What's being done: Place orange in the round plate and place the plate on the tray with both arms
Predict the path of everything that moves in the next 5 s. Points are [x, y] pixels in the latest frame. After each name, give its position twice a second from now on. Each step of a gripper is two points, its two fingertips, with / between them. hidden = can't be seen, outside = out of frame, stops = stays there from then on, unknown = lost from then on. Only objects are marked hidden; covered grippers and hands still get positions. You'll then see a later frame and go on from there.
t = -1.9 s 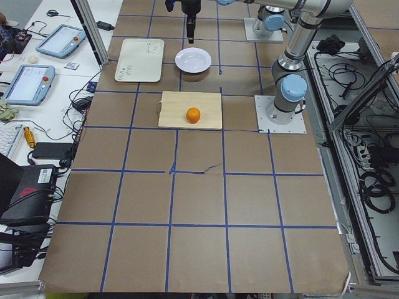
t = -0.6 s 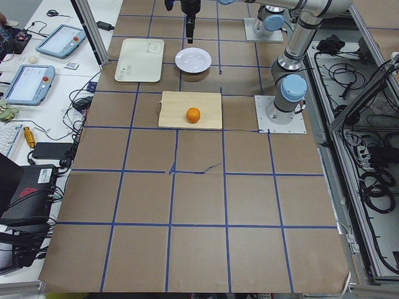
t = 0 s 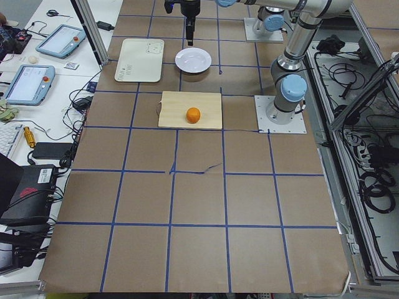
orange: [193, 115] [193, 115] [193, 115] [193, 115] [193, 113] [191, 108] [191, 96] [192, 76] [193, 61] stops
right gripper: [190, 46]/[190, 41] [190, 61]/[188, 56] [190, 79]/[188, 73] [191, 104]/[192, 96] [191, 118]/[194, 108] [189, 114]/[191, 103] [189, 102]/[191, 92] [193, 81]/[192, 72] [194, 64]/[192, 55] [189, 56]/[187, 48] [184, 47]/[183, 42]

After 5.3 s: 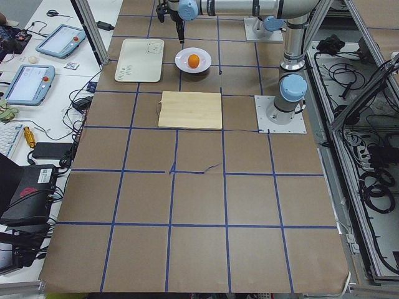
orange: [193, 61] [193, 61] [193, 61] [193, 61] [193, 61] [193, 61] [189, 60] [182, 56] [170, 46] [154, 50] [143, 54]
white round plate: [193, 60] [193, 60] [193, 60] [193, 60] [193, 60] [193, 60] [189, 59] [183, 55] [172, 45] [156, 48] [144, 52]
left gripper: outside outside [189, 53]/[190, 49] [190, 53]/[191, 49] [192, 53]/[192, 50] [193, 53]/[194, 50] [190, 52]/[190, 49] [184, 48]/[185, 46] [175, 39]/[176, 37] [159, 43]/[160, 40] [147, 45]/[150, 42]
right gripper: [182, 43]/[181, 39] [190, 37]/[189, 33] [197, 31]/[197, 27] [200, 28]/[200, 25] [198, 29]/[198, 25] [196, 30]/[196, 26] stops

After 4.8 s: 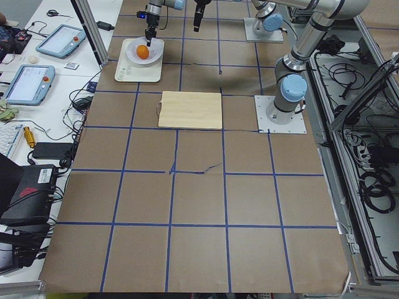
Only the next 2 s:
left gripper: [148, 45]/[150, 43] [146, 44]/[150, 41] [144, 31]/[150, 29] outside outside

